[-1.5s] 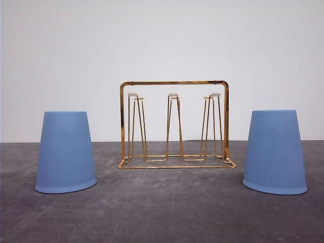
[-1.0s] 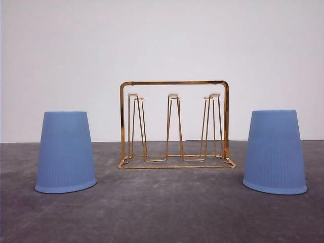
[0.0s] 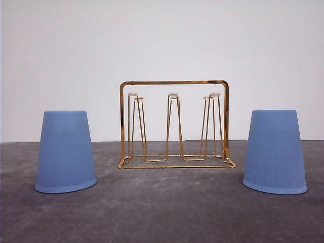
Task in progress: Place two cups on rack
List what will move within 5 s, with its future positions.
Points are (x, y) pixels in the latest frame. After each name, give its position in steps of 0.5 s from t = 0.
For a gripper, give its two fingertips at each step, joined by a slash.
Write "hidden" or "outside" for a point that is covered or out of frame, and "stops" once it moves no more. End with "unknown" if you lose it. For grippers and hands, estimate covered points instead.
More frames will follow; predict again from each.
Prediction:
blue ribbed cup: (66, 153) (66, 153) (66, 153) (66, 153) (66, 153) (88, 114) (109, 97) (128, 100) (129, 120) (132, 120) (131, 120)
blue ribbed cup: (275, 153) (275, 153) (275, 153) (275, 153) (275, 153) (275, 153) (275, 153) (275, 153) (275, 153) (275, 153) (259, 114)
robot's left gripper: outside outside (4, 81)/(17, 76) (22, 89)/(52, 75) (67, 123)/(97, 114) (78, 133)/(98, 128) (114, 17)/(131, 8) (132, 83)/(148, 79) (130, 101)/(154, 97) (103, 49)/(127, 40) (27, 69)/(56, 63)
robot's right gripper: outside outside (303, 88)/(318, 92) (286, 83)/(323, 96) (286, 83)/(323, 96) (286, 83)/(323, 96) (286, 83)/(323, 96) (287, 84)/outside (282, 81)/(318, 96) (249, 98)/(282, 110) (248, 139)/(266, 144)

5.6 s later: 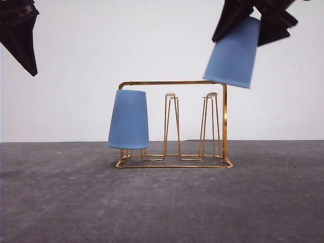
blue ribbed cup: (234, 52) (223, 93) (213, 120) stops
robot's left gripper: (1, 80)/(33, 75) (3, 79)/(35, 74) outside/(32, 73) outside/(14, 74) outside/(16, 74) outside/(1, 77) outside outside outside stops
robot's right gripper: (214, 45)/(229, 53) (203, 83)/(220, 88) (201, 86)/(225, 94) (267, 36)/(297, 42) (323, 66)/outside outside outside outside outside outside outside

